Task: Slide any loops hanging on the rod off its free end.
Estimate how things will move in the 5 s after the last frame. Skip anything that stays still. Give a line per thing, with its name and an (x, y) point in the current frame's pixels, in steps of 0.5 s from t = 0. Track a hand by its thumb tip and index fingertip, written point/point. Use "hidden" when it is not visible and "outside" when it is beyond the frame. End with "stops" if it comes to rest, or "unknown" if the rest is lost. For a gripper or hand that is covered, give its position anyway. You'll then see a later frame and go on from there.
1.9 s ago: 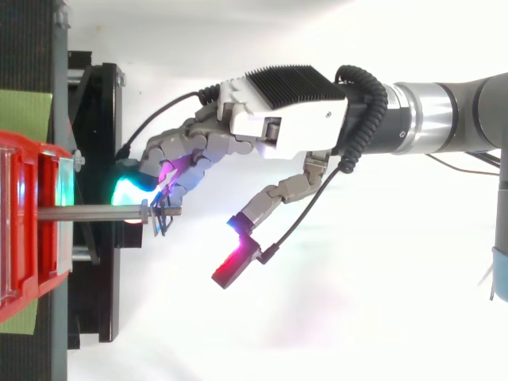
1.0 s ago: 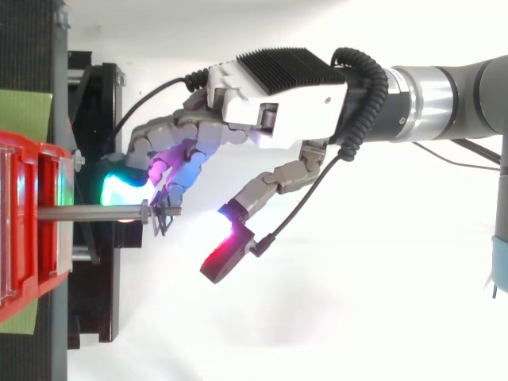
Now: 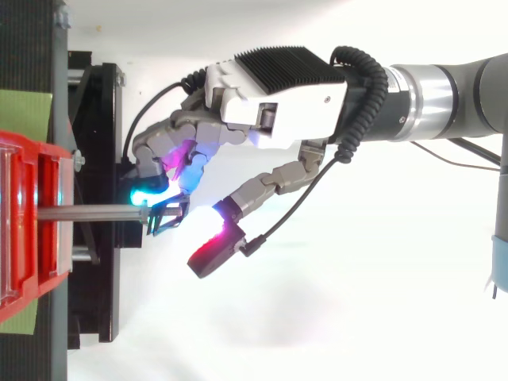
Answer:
black rectangular loop: (171, 214) (172, 214) (175, 214) (190, 219) (204, 223) (217, 220) (226, 208) (231, 202) (229, 207) (230, 213) (240, 224)
black rectangular loop: (168, 215) (169, 214) (172, 215) (187, 219) (202, 224) (214, 221) (223, 210) (228, 204) (227, 208) (227, 214) (237, 225)
black rectangular loop: (165, 214) (167, 214) (170, 214) (184, 219) (199, 223) (212, 221) (221, 208) (226, 203) (225, 207) (225, 213) (236, 224)
black rectangular loop: (162, 214) (164, 214) (167, 214) (182, 218) (197, 222) (210, 219) (219, 207) (224, 202) (222, 207) (223, 213) (233, 225)
robot hand: (190, 267)/(152, 225) (184, 261)/(160, 227) (187, 263)/(164, 228) (202, 264)/(181, 232) (217, 266)/(199, 235) (231, 262)/(213, 232) (242, 251)/(223, 220) (248, 247)/(227, 216) (245, 253)/(223, 224) (243, 259)/(220, 230) (250, 263)/(223, 231)

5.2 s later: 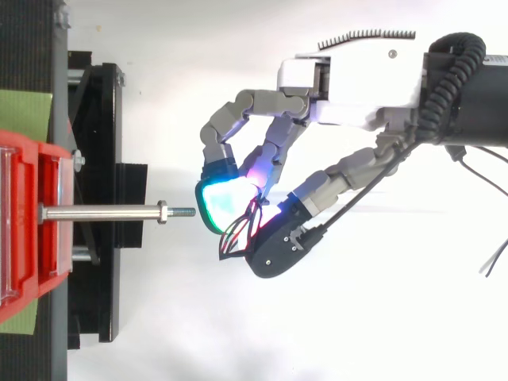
black rectangular loop: (245, 228) (245, 221) (246, 217) (206, 190) (178, 186) (173, 186) stops
black rectangular loop: (241, 229) (240, 225) (240, 223) (154, 160) (140, 118) (141, 111) stops
black rectangular loop: (240, 229) (237, 227) (237, 225) (152, 163) (141, 157) stops
black rectangular loop: (237, 229) (234, 230) (235, 227) (135, 158) (107, 113) (105, 106) stops
robot hand: (253, 265)/(224, 232) (251, 264)/(225, 233) (251, 264)/(225, 233) (239, 244)/(224, 233) (243, 247)/(224, 229) (322, 221)/(293, 198) (419, 187)/(379, 160) (420, 189)/(375, 162) (420, 188)/(361, 158) (420, 188)/(347, 152) (420, 188)/(346, 152)

